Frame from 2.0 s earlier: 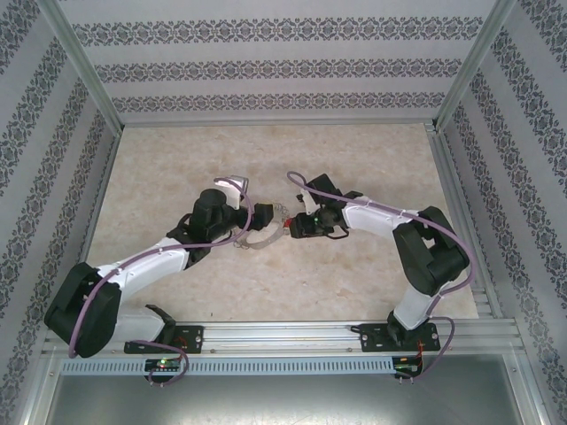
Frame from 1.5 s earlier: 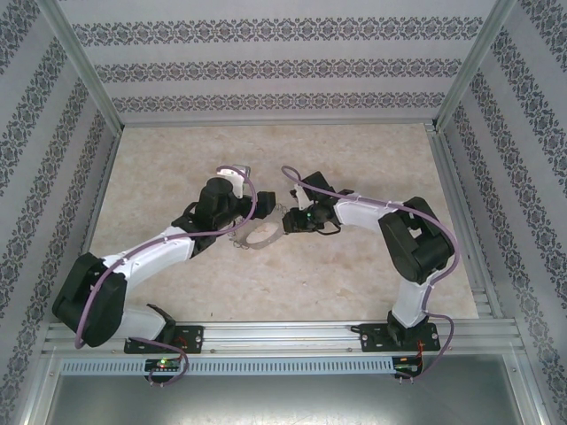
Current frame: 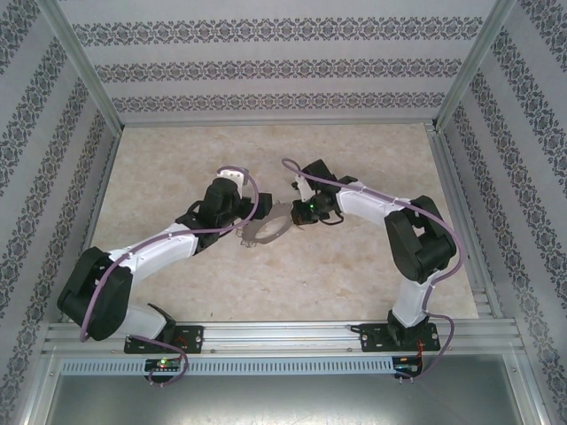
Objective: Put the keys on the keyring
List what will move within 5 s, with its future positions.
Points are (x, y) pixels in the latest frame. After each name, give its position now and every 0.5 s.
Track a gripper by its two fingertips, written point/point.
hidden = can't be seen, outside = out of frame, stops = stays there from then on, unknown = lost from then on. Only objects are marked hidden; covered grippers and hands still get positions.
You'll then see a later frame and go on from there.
metal keyring plate with small rings: (267, 224) (267, 223) (268, 222) (268, 219) (270, 216) (275, 215) (279, 214) stops
robot's left gripper: (238, 193)/(267, 196) (252, 209)/(277, 217) (265, 225)/(288, 240) (267, 217)/(284, 227) (266, 215)/(280, 223) (258, 222)/(280, 234) (263, 212)/(286, 225) (283, 204)/(296, 215) (293, 211)/(299, 218) (298, 212)/(303, 219) (297, 214)/(302, 221)
robot's right gripper: (295, 221)/(296, 220) (303, 217)/(303, 217) (299, 217)/(300, 217) (299, 220)/(299, 220) (304, 219)/(304, 219) (305, 225)/(305, 225) (308, 222)/(308, 222) stops

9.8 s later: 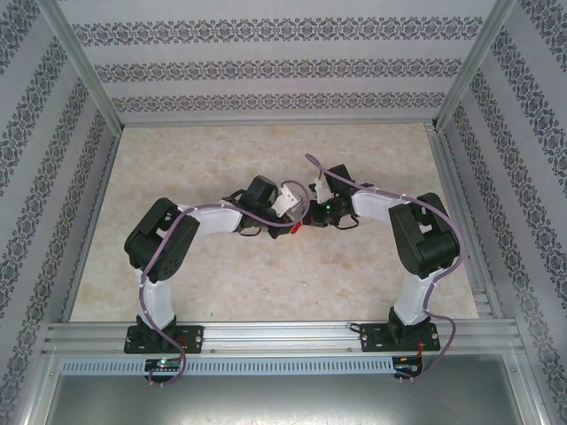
metal keyring plate with small rings: (277, 214) (277, 216) (279, 216) (275, 212) (263, 208) (257, 217) (269, 231) (278, 232) (249, 226) (234, 235) (231, 237)
red-headed key: (298, 226) (295, 232) (299, 230) (294, 229) (283, 226) (272, 223) (266, 227) hidden (276, 225) (276, 225) (299, 232)
robot's left gripper: (293, 225)/(293, 225) (283, 226)/(283, 227) (280, 214)/(284, 218) (265, 201)/(277, 210) (253, 191)/(279, 207) (243, 192)/(271, 204) (236, 189)/(267, 200) (235, 189)/(265, 200) (238, 191)/(268, 203) stops
robot's right gripper: (303, 223)/(303, 223) (302, 231)/(303, 231) (306, 218)/(314, 219) (300, 206)/(308, 207) (282, 202)/(283, 202) (281, 209)/(281, 209) (300, 225)/(300, 224) (307, 224)/(308, 224) (270, 209)/(270, 209) (250, 227)/(250, 227) (261, 228)/(271, 225)

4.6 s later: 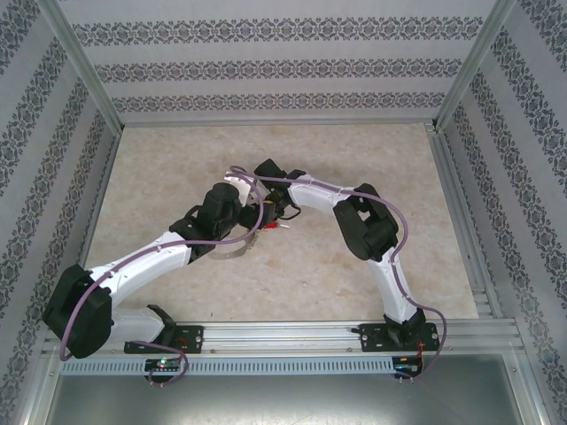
metal keyring plate with small rings: (231, 237) (231, 237) (231, 237) (231, 237) (231, 236) (241, 238) (250, 238) stops
red-headed key: (276, 225) (305, 233) (329, 240) stops
robot's left gripper: (239, 191)/(269, 203) (241, 192)/(270, 204) (238, 189)/(269, 200) (225, 183)/(258, 189) (225, 183)/(258, 189) (227, 184)/(260, 190) (236, 188)/(267, 195) (239, 191)/(270, 199) (232, 186)/(265, 191) (237, 187)/(268, 193) (237, 187)/(269, 193)
robot's right gripper: (248, 227)/(254, 225) (265, 229)/(275, 227) (282, 235)/(292, 233) (260, 244)/(267, 243) (256, 239)/(259, 239) (269, 239)/(270, 239) (290, 230)/(290, 229) (285, 229)/(293, 227) (281, 228)/(289, 226) (277, 234)/(285, 231) (275, 230)/(282, 228)

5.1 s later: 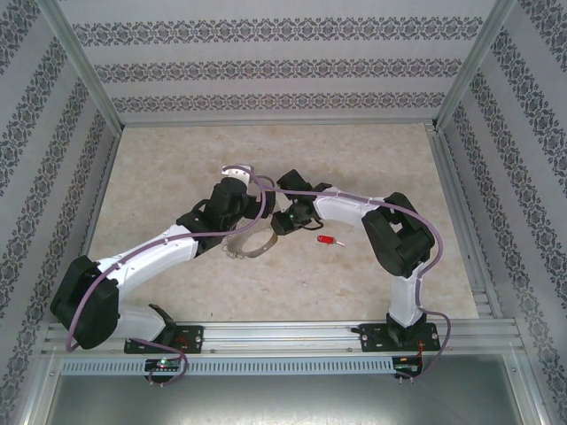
robot's left gripper: (237, 188)/(269, 193) (238, 188)/(270, 194) (238, 187)/(269, 194) (236, 188)/(268, 194) (235, 187)/(267, 193) (235, 188)/(266, 194) (234, 188)/(266, 194) (234, 189)/(266, 196) (238, 198)/(266, 197) (242, 214)/(266, 203) (234, 222)/(258, 208)
robot's right gripper: (277, 229)/(282, 227) (283, 225)/(290, 223) (271, 233)/(279, 230) (269, 231)/(276, 227) (274, 230)/(281, 226) (276, 231)/(281, 228) (280, 231)/(281, 231) (277, 222)/(287, 219) (282, 227)/(294, 225) (281, 233)/(292, 226) (273, 228)/(282, 222)

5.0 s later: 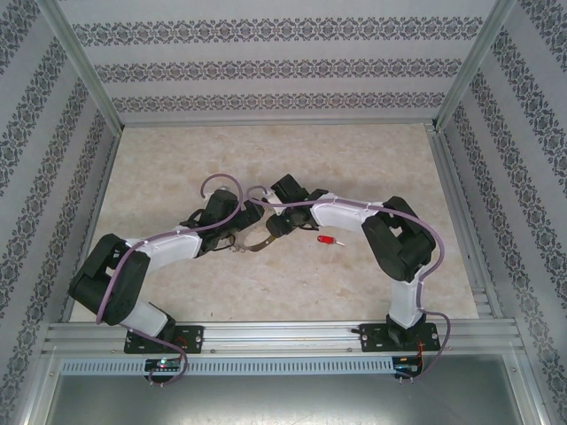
metal keyring plate with small rings: (255, 230) (255, 230) (255, 230) (255, 230) (255, 230) (255, 230) (255, 230) (254, 230) (252, 232) (249, 240) (249, 243)
robot's left gripper: (234, 222)/(258, 208) (234, 221)/(257, 207) (233, 221)/(257, 207) (234, 219)/(258, 206) (235, 217)/(259, 204) stops
robot's right gripper: (273, 228)/(282, 222) (276, 229)/(284, 223) (280, 216)/(288, 212) (285, 219)/(294, 218) (281, 217)/(287, 221) (285, 224)/(290, 228) (284, 221)/(289, 225) (281, 217)/(285, 220) (280, 221)/(281, 221) (277, 236)/(278, 236) (282, 233)/(286, 239)

